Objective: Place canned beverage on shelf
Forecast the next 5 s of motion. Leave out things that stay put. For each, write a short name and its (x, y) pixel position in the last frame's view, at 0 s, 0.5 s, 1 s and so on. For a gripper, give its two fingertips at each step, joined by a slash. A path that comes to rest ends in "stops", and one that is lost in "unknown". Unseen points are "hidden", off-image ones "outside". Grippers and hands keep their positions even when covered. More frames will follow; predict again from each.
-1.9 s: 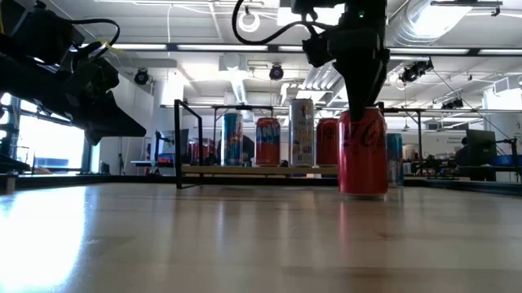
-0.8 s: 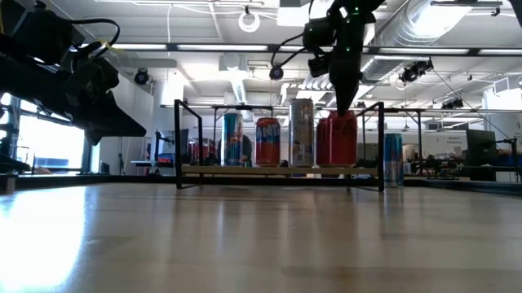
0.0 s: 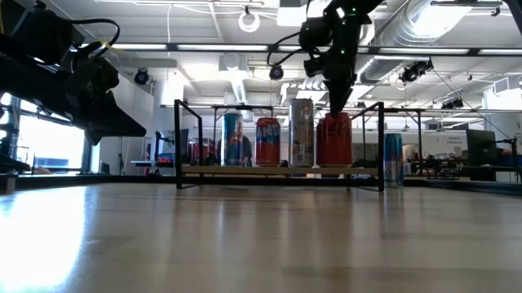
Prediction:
robot's left gripper: (145, 133)/(145, 133) (145, 133)/(145, 133) (145, 133)/(145, 133) (156, 106)/(156, 106) (148, 82)/(148, 82) (74, 81)/(74, 81) outside outside outside outside outside
robot's right gripper: (333, 116)/(335, 117) (325, 82)/(328, 82) (271, 64)/(271, 64) (238, 93)/(238, 93) (233, 78)/(233, 78) (231, 76)/(231, 76) (228, 75)/(228, 75) (234, 83)/(234, 83) (237, 78)/(237, 78) (244, 81)/(244, 81) (249, 78)/(249, 78)

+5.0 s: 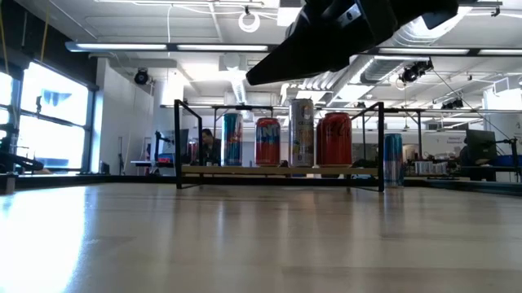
red Fanta can: hidden (96, 142) (103, 142) (115, 142) (131, 144) (142, 145) (142, 145) (151, 146) (157, 147) stops
robot's left gripper: outside (21, 98)/(21, 98) (108, 101)/(108, 101) (86, 85)/(86, 85) (95, 144)/(95, 144) (115, 145)/(115, 145) (83, 123)/(83, 123) (118, 146)/(118, 146) (127, 143)/(127, 143) (126, 122)/(126, 122) (129, 123)/(129, 123)
robot's right gripper: (249, 78)/(249, 78) (256, 77)/(256, 77) (260, 77)/(260, 77) (260, 76)/(260, 76) (261, 78)/(261, 78) (264, 87)/(264, 87) (302, 106)/(302, 106) (301, 100)/(301, 100) (287, 102)/(287, 104) (216, 59)/(221, 76) (160, 92)/(173, 104)

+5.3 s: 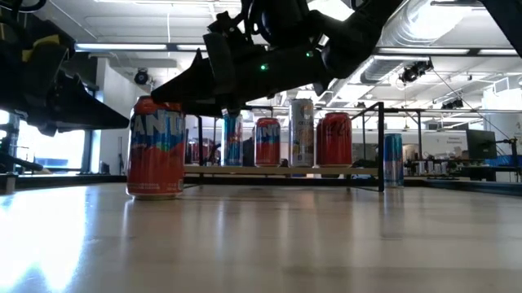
red Fanta can: (156, 147) (157, 147) (158, 147) (165, 128) (209, 87) (245, 129) (252, 134) (255, 136) stops
robot's left gripper: (129, 123)/(129, 123) (139, 118)/(139, 118) (140, 118)/(140, 118) (126, 89)/(126, 89) (122, 85)/(122, 85) (123, 86)/(123, 86) (127, 87)/(127, 87) stops
robot's right gripper: (155, 96)/(169, 108) (155, 96)/(169, 109) (157, 99)/(168, 108) (163, 75)/(172, 86) (207, 45)/(215, 52) (240, 96)/(249, 98) (245, 105)/(255, 107) (246, 105)/(258, 107) (245, 98)/(258, 97) (234, 86)/(238, 86) (243, 117)/(243, 117)

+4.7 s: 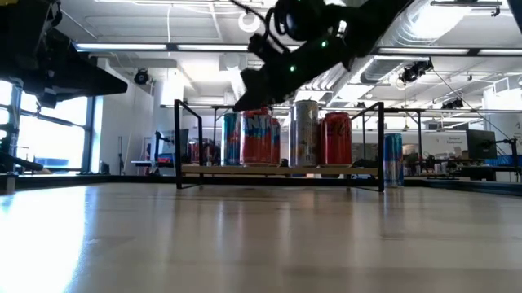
robot's left gripper: (127, 87)/(127, 87) (127, 87)/(127, 87) (127, 88)/(127, 88) (127, 89)/(127, 89) (127, 89)/(127, 89) (127, 89)/(127, 89) (126, 90)/(126, 90) (127, 69)/(127, 69) (127, 50)/(127, 50) stops
robot's right gripper: (234, 108)/(235, 108) (247, 123)/(247, 123) (258, 127)/(258, 127) (272, 99)/(272, 99) (339, 96)/(339, 96) (392, 57)/(392, 57) (384, 95)/(384, 95) (380, 119)/(388, 118) (378, 128)/(396, 128) (379, 136)/(396, 136) (380, 141)/(397, 140)

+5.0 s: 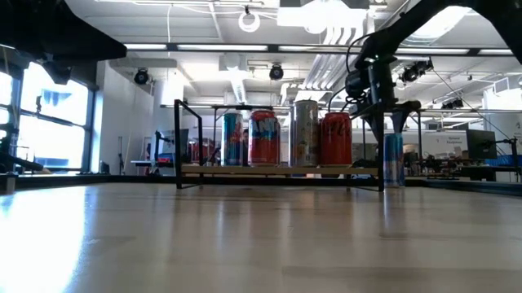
blue Red Bull can: (394, 160) (401, 160) (406, 160) (407, 160) (407, 160) (407, 160) (407, 158) (407, 150) (408, 142) (392, 69) (351, 31)
robot's left gripper: (127, 50)/(127, 50) (127, 50)/(127, 50) (126, 50)/(126, 50) (126, 50)/(126, 50) (126, 49)/(126, 49) (126, 49)/(126, 49) (126, 48)/(126, 48) (126, 48)/(126, 48) (126, 48)/(126, 48) (126, 48)/(126, 48) (127, 38)/(127, 38)
robot's right gripper: (380, 141)/(397, 140) (392, 137)/(406, 136) (394, 134)/(403, 133) (388, 107)/(399, 108) (398, 125)/(410, 125) (397, 131)/(410, 131) (397, 133)/(412, 132) (399, 147)/(413, 146) (401, 128)/(412, 128) (378, 47)/(391, 56) (364, 7)/(376, 23)

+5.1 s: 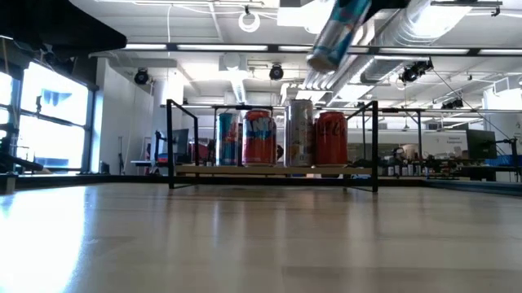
blue Red Bull can: (339, 28) (300, 125) (294, 146) stops
robot's left gripper: (127, 40)/(127, 40) (124, 39)/(124, 39) (123, 41)/(123, 41) (123, 41)/(123, 41) (124, 44)/(122, 39) (123, 45)/(120, 39) (120, 49)/(118, 47) (125, 68)/(125, 68) (201, 74)/(201, 72) (244, 107)/(262, 103) (266, 113)/(286, 105)
robot's right gripper: (345, 8)/(358, 25) (298, 101)/(315, 108) (291, 127)/(308, 131) (282, 126)/(306, 133) (270, 104)/(294, 115) (269, 59)/(286, 70) (325, 31)/(325, 31) (351, 79)/(351, 79) (355, 116)/(355, 116) (348, 108)/(348, 108) (334, 117)/(334, 117)

